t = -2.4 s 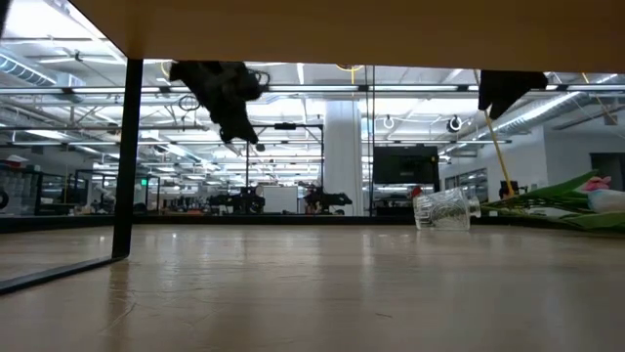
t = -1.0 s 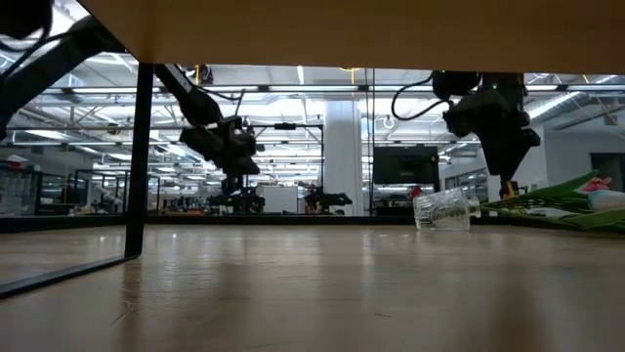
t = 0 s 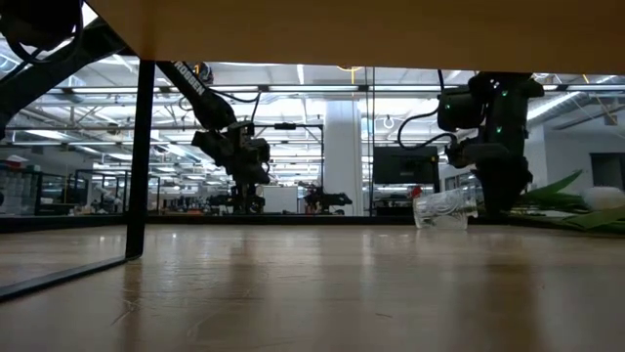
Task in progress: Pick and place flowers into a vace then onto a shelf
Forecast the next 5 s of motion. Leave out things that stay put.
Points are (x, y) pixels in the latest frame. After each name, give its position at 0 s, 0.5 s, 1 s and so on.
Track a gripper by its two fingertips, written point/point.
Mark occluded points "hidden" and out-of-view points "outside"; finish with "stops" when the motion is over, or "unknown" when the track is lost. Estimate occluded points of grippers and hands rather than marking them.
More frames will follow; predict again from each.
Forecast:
clear glass vase: (444, 209) (443, 209) (411, 209) (379, 209) (348, 208) (326, 206) (321, 210) stops
pink tulip: (578, 216) (576, 216) (539, 216) (502, 216) (469, 216) (452, 215) (442, 215) stops
blue-white tulip: (550, 199) (543, 198) (501, 199) (459, 201) (421, 202) (403, 201) stops
pink blossom sprig: (548, 202) (546, 203) (514, 205) (482, 208) (452, 209) (433, 208) stops
left gripper: (246, 207)/(242, 204) (246, 208)/(242, 205) (249, 205)/(245, 202) (252, 201)/(247, 199) (252, 198)/(248, 196) (245, 195)/(241, 194) (237, 209)/(233, 207) (241, 175)/(237, 174) (237, 178)/(233, 176) (233, 181)/(230, 179) (230, 182)/(227, 181)
right gripper: (498, 216)/(487, 212) (486, 219)/(483, 216) (451, 215)/(448, 213) (416, 211)/(413, 209) (384, 208)/(381, 206) (365, 207)/(362, 204) (359, 209)/(356, 206) (365, 198)/(363, 195) (372, 196)/(368, 191) (379, 193)/(372, 188) (384, 191)/(377, 186)

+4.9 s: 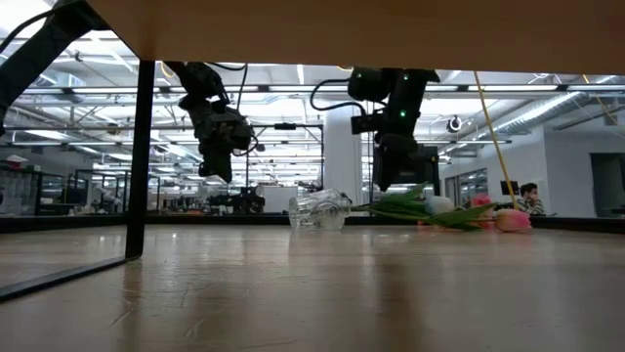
left gripper: (229, 183)/(227, 181) (233, 180)/(230, 179) (235, 179)/(232, 178) (237, 179)/(233, 178) (239, 178)/(235, 177) (232, 177)/(229, 176) (236, 177)/(233, 176) (241, 177)/(238, 176) (247, 178)/(243, 177) (249, 182)/(245, 180) (224, 189)/(221, 187)
right gripper: (384, 191)/(376, 186) (384, 193)/(379, 188) (391, 192)/(387, 187) (393, 145)/(387, 129) (403, 161)/(390, 135) (413, 130)/(405, 120) (461, 155)/(456, 150) (481, 178)/(476, 174) (483, 199)/(475, 196) (468, 211)/(458, 206) (462, 210)/(455, 206)

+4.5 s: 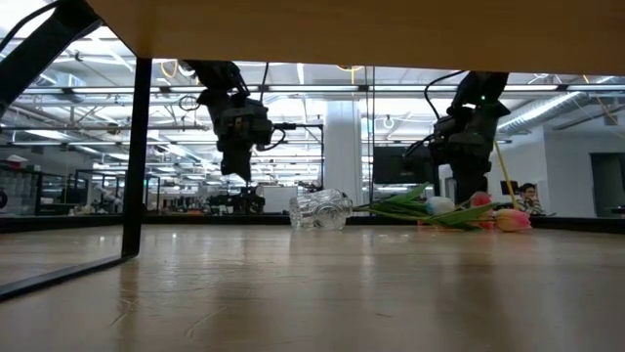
clear glass vase: (320, 210) (320, 210) (320, 210) (314, 210) (308, 210) (308, 210) (308, 210) (308, 210) (308, 210) (307, 210) (303, 207)
blue-white tulip: (400, 204) (400, 204) (400, 204) (393, 205) (385, 205) (383, 207) stops
wooden shelf with black legs: (345, 73) (344, 75) (345, 76) (339, 78) (334, 80) stops
left gripper: (249, 182)/(245, 180) (224, 189)/(221, 187) (238, 154)/(235, 153) (245, 143)/(241, 142) (251, 132)/(246, 131) (258, 134)/(253, 133) (257, 139)/(263, 126) (282, 151)/(295, 136) (316, 163)/(334, 151) (336, 179)/(354, 168) (331, 202)/(347, 197)
right gripper: (468, 211)/(458, 206) (462, 210)/(455, 206) (458, 210)/(451, 206) (448, 210)/(442, 207) (438, 210)/(433, 207) stops

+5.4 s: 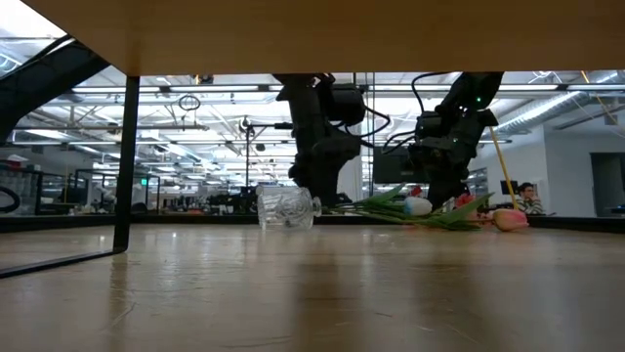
clear glass vase: (288, 208) (286, 209) (284, 209) (282, 209) (278, 210) (274, 210) (268, 210) (259, 209) (259, 209) (267, 208) (280, 206)
left gripper: (321, 212)/(334, 207) (321, 213)/(331, 209) (321, 214)/(329, 210) (320, 213)/(326, 210) (317, 209)/(323, 206) (314, 206)/(320, 202) (303, 210)/(308, 206) (289, 217)/(293, 214) (291, 217)/(294, 214) (298, 216)/(301, 213) (313, 214)/(314, 209)
right gripper: (436, 211)/(430, 208) (436, 211)/(430, 208) (436, 211)/(430, 208) (435, 211)/(430, 208) (435, 211)/(429, 208) (434, 211)/(428, 208) (433, 211)/(427, 208) (433, 210)/(427, 208) (430, 205)/(424, 202) (425, 189)/(421, 185) (428, 166)/(424, 162)

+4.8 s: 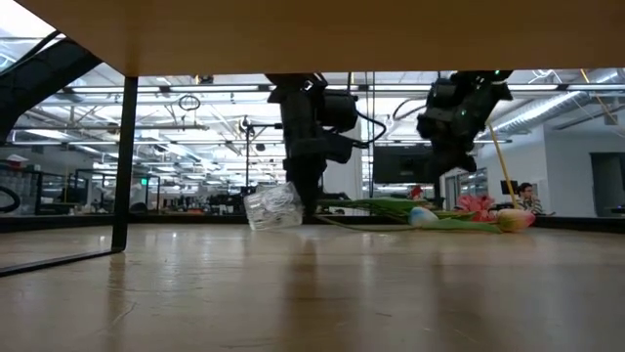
clear glass vase: (277, 206) (284, 204) (291, 203) (292, 203) (294, 203) (313, 199) (334, 183) (374, 159) (388, 146) (400, 127) (403, 118)
blue-white tulip: (370, 209) (373, 208) (380, 207) (380, 207) (382, 207) (387, 197) (394, 172) (413, 124) (424, 102) (434, 78) (435, 67)
pink blossom sprig: (418, 208) (420, 207) (425, 207) (425, 207) (425, 207) (428, 199) (433, 185) (446, 147) (468, 130) (473, 95) (481, 78)
left gripper: (309, 215)/(311, 210) (318, 213)/(318, 207) (327, 210)/(325, 203) (328, 210)/(326, 203) (331, 209)/(328, 202) (346, 199)/(342, 191) (365, 175)/(356, 167) (398, 143)/(388, 135) (413, 128)/(402, 120) (428, 105)/(415, 100) (432, 97)/(419, 93)
right gripper: (431, 182)/(427, 178) (424, 143)/(420, 138) (429, 162)/(425, 158) (417, 187)/(411, 183) (405, 207)/(398, 203) (395, 195)/(392, 192) (390, 176)/(388, 173) (399, 134)/(396, 131) (406, 115)/(404, 112) (415, 90)/(412, 87) (416, 80)/(413, 77)

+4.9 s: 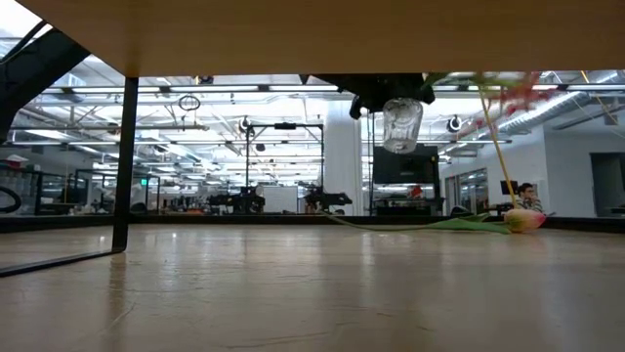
clear glass vase: (402, 121) (405, 107) (406, 102) (409, 125) (401, 125) (399, 119) (397, 109) (404, 95) (401, 102) (401, 104) (393, 104)
pink blossom sprig: (481, 82) (485, 61) (484, 53) hidden (444, 89) (432, 91) (420, 86) (422, 68) hidden hidden hidden
left gripper: (433, 100)/(419, 95) (431, 88)/(420, 83) (431, 84)/(421, 80) (429, 103)/(418, 99) (419, 102)/(409, 98) (416, 97)/(406, 93) (413, 86)/(403, 83) (423, 70)/(413, 67) (421, 77)/(411, 74) (420, 79)/(410, 76) (413, 81)/(403, 78)
right gripper: (416, 80)/(413, 77) outside outside outside (394, 85)/(392, 82) outside outside (413, 97)/(411, 92) outside outside outside

